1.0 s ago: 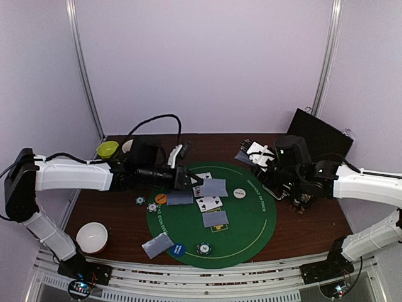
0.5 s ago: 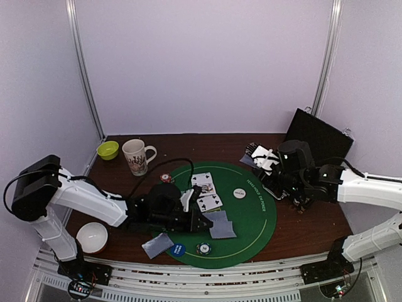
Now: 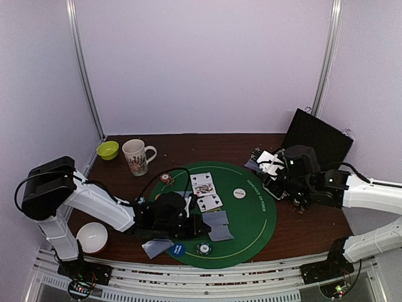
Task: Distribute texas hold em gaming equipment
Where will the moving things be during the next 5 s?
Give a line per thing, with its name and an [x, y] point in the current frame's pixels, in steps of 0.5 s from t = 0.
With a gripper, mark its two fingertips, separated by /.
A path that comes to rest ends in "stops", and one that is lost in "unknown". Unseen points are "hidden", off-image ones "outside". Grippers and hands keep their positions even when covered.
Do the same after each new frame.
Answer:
deck of blue-backed cards: [258, 166] [258, 174] [259, 182] [272, 198] [279, 209] [279, 213] [276, 208] [277, 206] [278, 207] stops
left gripper: [211, 228]/[210, 231] [211, 229]/[209, 232] [210, 230]/[209, 233] [196, 197]/[193, 203] [162, 148]/[158, 158] [142, 142]/[138, 155] [141, 143]/[137, 155] [140, 143]/[136, 155] [125, 150]/[124, 162] [108, 158]/[110, 170] [98, 163]/[102, 175]
right gripper: [253, 154]/[259, 174] [254, 164]/[260, 182] [254, 175]/[261, 190] [266, 189]/[275, 205] [271, 200]/[281, 216] [269, 203]/[281, 221] [267, 199]/[277, 220] [271, 193]/[280, 217] [282, 190]/[289, 210] [295, 187]/[299, 202] [301, 185]/[304, 198]

